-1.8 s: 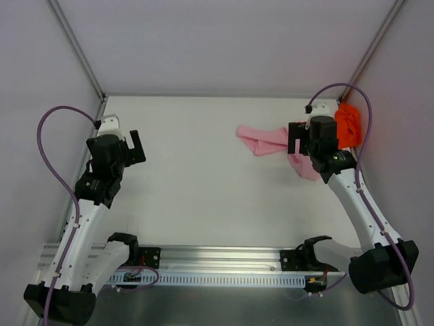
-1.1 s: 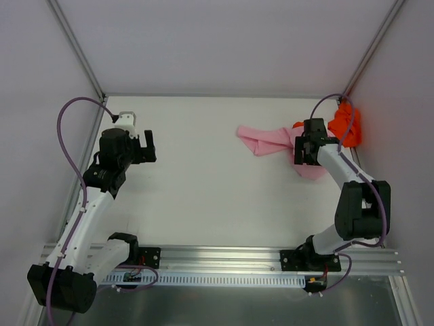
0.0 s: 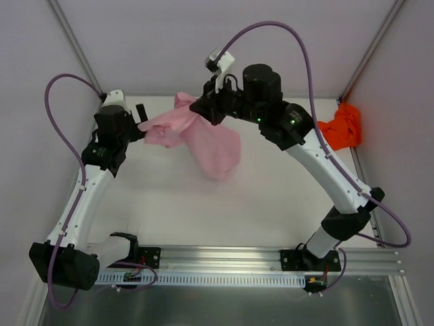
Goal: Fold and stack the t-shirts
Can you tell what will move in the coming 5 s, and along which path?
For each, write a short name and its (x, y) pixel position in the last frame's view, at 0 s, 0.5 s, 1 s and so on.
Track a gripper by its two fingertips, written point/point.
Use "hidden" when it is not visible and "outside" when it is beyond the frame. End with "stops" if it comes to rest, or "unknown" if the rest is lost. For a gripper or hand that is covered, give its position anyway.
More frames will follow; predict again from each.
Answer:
pink t-shirt: (199, 134) (179, 170) (171, 185) (171, 185) (171, 185) (172, 184) (178, 177) (190, 170) (198, 167) (202, 168) (204, 163)
robot's left gripper: (120, 129)/(147, 124) (119, 133)/(146, 126) (129, 153)/(153, 146) (133, 178)/(156, 168) (119, 188)/(141, 173) (115, 188)/(136, 173) (123, 178)/(145, 166) (147, 170)/(166, 161) (144, 175)/(164, 167) (138, 197)/(156, 187) (149, 190)/(149, 189)
robot's right gripper: (193, 105)/(193, 105) (227, 163)/(231, 161) (221, 150)/(240, 142) (214, 178)/(232, 169) (174, 184)/(184, 166) (188, 175)/(188, 175) (224, 122)/(224, 122) (241, 144)/(241, 144) (267, 171)/(267, 171) (261, 166)/(262, 166) (261, 166)/(261, 166)

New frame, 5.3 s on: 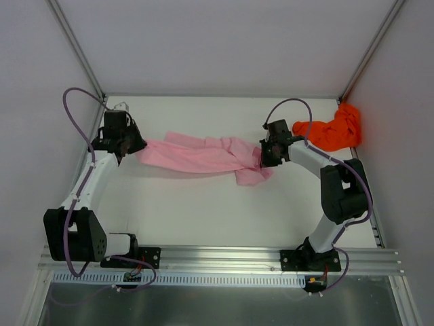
pink t-shirt: (207, 156) (205, 156) (205, 156) (205, 156) (206, 156) (207, 155) (207, 157) (215, 157) (220, 156) stops
robot's left gripper: (144, 144)/(145, 144) (136, 162)/(156, 154) (124, 182)/(143, 169) (122, 180)/(135, 165) (133, 167)/(135, 165) (130, 139)/(131, 139) (154, 155)/(159, 155) (140, 152)/(161, 160) (150, 170)/(165, 181) (150, 161)/(162, 169) (150, 169)/(162, 176)
robot's right gripper: (261, 165)/(261, 165) (261, 162)/(261, 162) (260, 161)/(260, 161) (260, 161)/(260, 161) (260, 161)/(260, 161) (260, 160)/(260, 160) (266, 154)/(266, 154) (280, 145)/(280, 145) (278, 146)/(278, 146) (280, 145)/(280, 145) (284, 145)/(284, 145)

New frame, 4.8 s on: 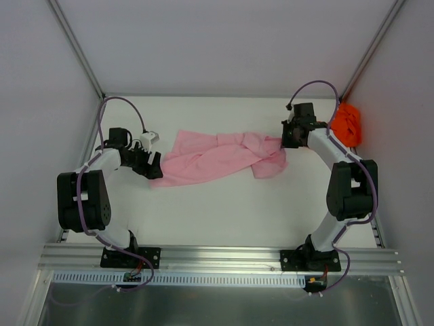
robot's left gripper: (150, 168)/(163, 175) (150, 171)/(162, 177) (154, 173)/(160, 175) (156, 174)/(156, 174) (141, 153)/(142, 153) (143, 169)/(143, 170) (145, 166)/(145, 166) stops
robot's right gripper: (283, 146)/(283, 146) (285, 146)/(285, 146) (285, 144)/(285, 144) (283, 144)/(283, 144) (271, 172)/(271, 172) (269, 161)/(289, 164) (248, 146)/(264, 143) (253, 153)/(253, 153) (258, 153)/(259, 153) (253, 168)/(273, 164) (242, 133)/(260, 128)

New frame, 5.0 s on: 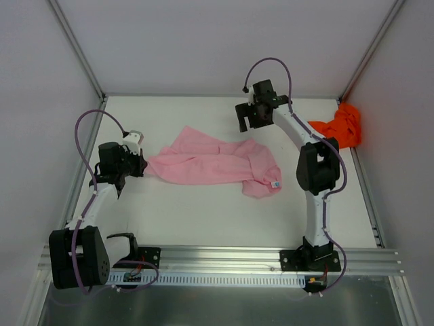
pink t-shirt: (216, 162) (216, 162) (220, 154) (223, 137) (212, 115) (207, 139) (206, 187) (203, 152) (197, 92) (214, 152) (206, 206)
robot's left gripper: (146, 163)/(146, 163) (146, 163)/(146, 163) (146, 164)/(146, 164) (144, 119)/(144, 120) (109, 53)/(110, 54) (89, 87)/(90, 88) (139, 141)/(140, 140) (146, 119)/(146, 119) (117, 78)/(118, 78) (65, 101)/(66, 101) (138, 149)/(138, 149)
robot's right gripper: (242, 131)/(260, 126) (246, 144)/(255, 142) (250, 145)/(250, 145) (259, 95)/(259, 95) (295, 51)/(295, 51) (327, 73)/(327, 73) (260, 128)/(260, 128) (243, 84)/(243, 84) (271, 52)/(271, 52) (348, 74)/(348, 74) (252, 133)/(252, 133)

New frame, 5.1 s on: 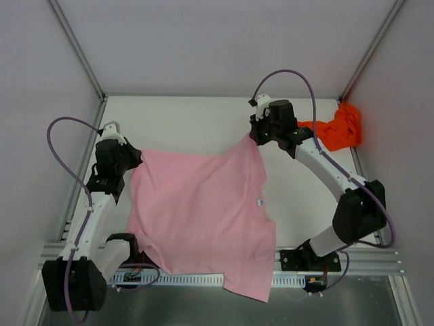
pink t-shirt: (204, 215) (200, 189) (198, 178) (198, 178) (198, 178) (198, 178) (199, 174) (202, 162) (203, 159) (202, 162) (203, 152)
robot's left gripper: (138, 151)/(139, 151) (144, 128)/(144, 128) (144, 120)/(145, 120) (142, 122)/(143, 122) (143, 122)/(144, 121) (144, 122)/(144, 121) (144, 119)/(144, 119) (147, 115)/(147, 115) (145, 111)/(146, 111) (141, 116)/(142, 116) (141, 107)/(141, 108)
robot's right gripper: (250, 135)/(250, 135) (238, 116)/(238, 116) (244, 114)/(244, 114) (246, 117)/(264, 115) (243, 108)/(260, 111) (238, 113)/(251, 117) (242, 114)/(242, 114) (237, 90)/(237, 90) (238, 90)/(238, 90) (241, 101)/(241, 101) (251, 78)/(251, 78)

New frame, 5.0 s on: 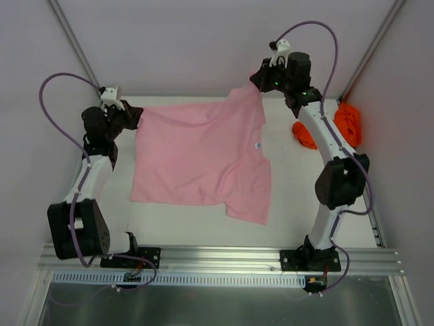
pink t-shirt: (203, 154) (217, 119) (227, 167) (214, 191) (208, 177) (206, 169) (209, 165) stops
robot's left gripper: (141, 107)/(141, 107) (110, 92)/(111, 93) (98, 105)/(99, 105) (139, 139)/(139, 139) (144, 121)/(144, 121) (151, 119)/(151, 119) (147, 119)/(148, 119) (148, 115)/(148, 116) (144, 108)/(144, 108) (147, 116)/(147, 116) (144, 121)/(144, 122)
robot's right gripper: (251, 78)/(251, 78) (298, 55)/(298, 55) (337, 79)/(337, 79) (247, 113)/(247, 113) (238, 107)/(238, 107) (240, 103)/(240, 103) (252, 92)/(252, 92) (250, 90)/(250, 90) (250, 89)/(250, 89) (248, 95)/(248, 95) (249, 101)/(249, 101)

